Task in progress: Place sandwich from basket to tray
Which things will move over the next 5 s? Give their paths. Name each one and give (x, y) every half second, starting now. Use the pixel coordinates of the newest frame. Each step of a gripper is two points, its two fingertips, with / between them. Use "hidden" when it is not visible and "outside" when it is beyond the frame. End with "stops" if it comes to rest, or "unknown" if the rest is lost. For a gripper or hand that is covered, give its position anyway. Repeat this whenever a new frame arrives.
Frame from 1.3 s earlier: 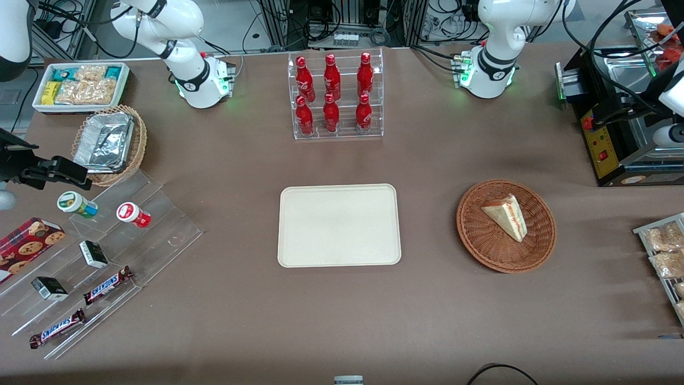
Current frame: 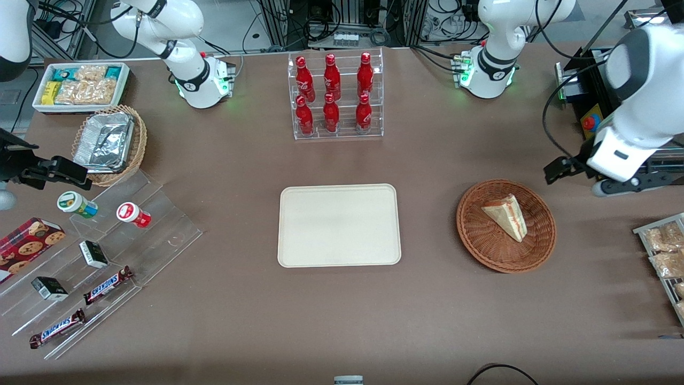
triangular sandwich: (507, 216) (507, 216) (507, 216) (507, 216) (509, 218) (512, 220) (495, 223) (444, 225) (400, 228) (379, 230) (368, 232)
gripper: (549, 181)/(586, 175) (530, 201)/(559, 188) (510, 210)/(535, 196) (500, 213)/(523, 198) (497, 216)/(514, 202) (503, 213)/(511, 208) (495, 212)/(501, 209) (438, 206)/(445, 205) (396, 209)/(402, 209) (376, 214)/(382, 214) (368, 220)/(374, 220)

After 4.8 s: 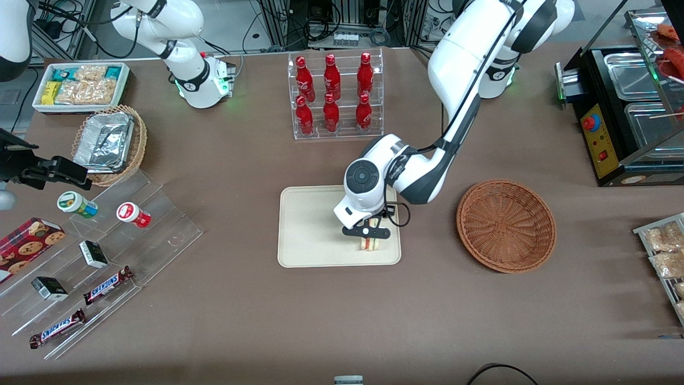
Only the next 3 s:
gripper: (371, 217)/(376, 217) (364, 222)/(372, 222) (353, 221)/(380, 222) (350, 226)/(378, 228) (357, 233)/(389, 234) (414, 242)/(450, 237) (483, 229)/(522, 222)

